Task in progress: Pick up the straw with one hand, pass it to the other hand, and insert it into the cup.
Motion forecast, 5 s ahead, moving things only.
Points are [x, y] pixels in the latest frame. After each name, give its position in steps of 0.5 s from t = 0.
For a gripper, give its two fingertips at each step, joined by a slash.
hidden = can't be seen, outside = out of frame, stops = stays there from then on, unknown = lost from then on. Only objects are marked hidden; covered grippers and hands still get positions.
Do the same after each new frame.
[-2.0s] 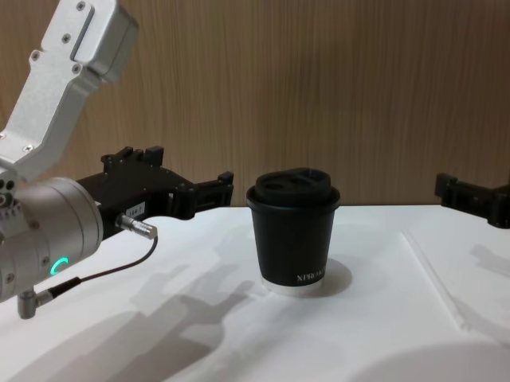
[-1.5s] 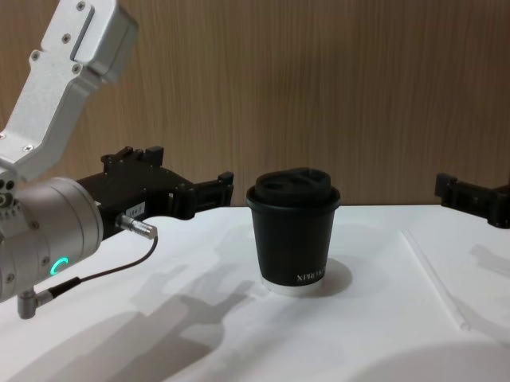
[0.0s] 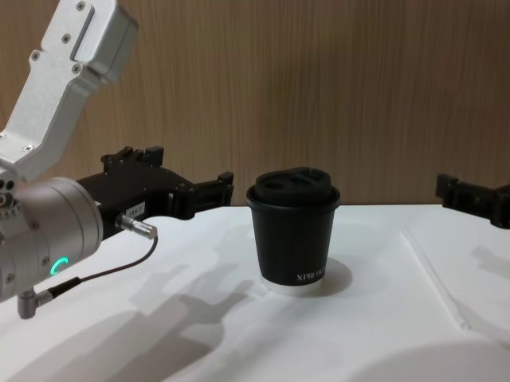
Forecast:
white straw: [434, 278] [434, 278] [434, 278] [434, 278] [434, 278] [434, 278] [434, 278] [436, 279] [413, 280] [408, 266] [422, 194]
right gripper: [441, 187]/[508, 181] [428, 218]/[500, 210] [423, 251]/[496, 242] [429, 274]/[501, 265] [430, 290]/[500, 279] [439, 299]/[508, 286] [447, 302]/[504, 291] [454, 305]/[481, 298] [449, 307]/[463, 303] [450, 294]/[459, 291] [464, 224]/[472, 222]

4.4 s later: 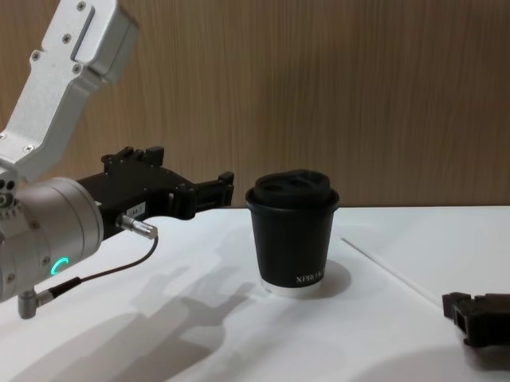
white straw: [405, 279] [422, 213] [422, 117] [395, 42] [376, 26] [356, 10] [342, 0] [338, 0] stops
left gripper: [229, 188]/[159, 158] [228, 188]/[158, 158] [228, 188]/[158, 158] [228, 188]/[158, 158] [228, 187]/[157, 158] [227, 187]/[157, 157] [229, 163]/[159, 139] [235, 105]/[166, 96] outside outside outside
right gripper: [447, 306]/[456, 303] [464, 243]/[472, 240] [466, 149]/[474, 146] [445, 78]/[452, 74] [418, 52]/[425, 48] [391, 26]/[398, 23] [373, 10]/[380, 7] [368, 10]/[375, 7] stops

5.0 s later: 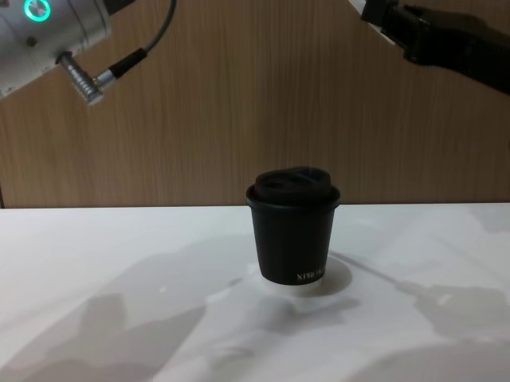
white straw: [336, 0] [336, 0] [336, 0] [336, 0] [336, 0] [336, 0] [336, 0] [329, 0] [317, 1] [294, 5] [270, 9]
right gripper: [367, 10]/[374, 6] [367, 10]/[374, 6] [367, 10]/[374, 6] [367, 10]/[374, 6] [367, 10]/[374, 6] [367, 10]/[374, 6] [367, 10]/[374, 6] [359, 9]/[377, 5] [350, 8]/[382, 4] [345, 8]/[386, 5] [340, 9]/[391, 5]

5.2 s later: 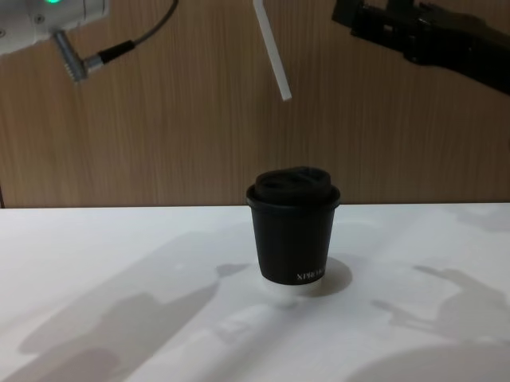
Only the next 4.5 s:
white straw: [261, 11] [263, 44] [260, 60] [255, 66] [256, 74] [257, 82] [259, 90] [266, 109] [261, 139] [255, 156]
left gripper: outside outside [262, 0]/[252, 0] [263, 0]/[252, 0] [265, 10]/[255, 10] [268, 22]/[258, 22] [271, 34]/[261, 34] [279, 57]/[260, 58] [288, 71]/[249, 75] [286, 75]/[230, 84]
right gripper: [338, 9]/[393, 6] [338, 9]/[393, 6] [338, 9]/[393, 6] [338, 9]/[393, 6] [338, 9]/[393, 6] [338, 9]/[393, 6] [338, 9]/[393, 6] [338, 9]/[393, 6] [336, 10]/[391, 7] [335, 23]/[390, 20]

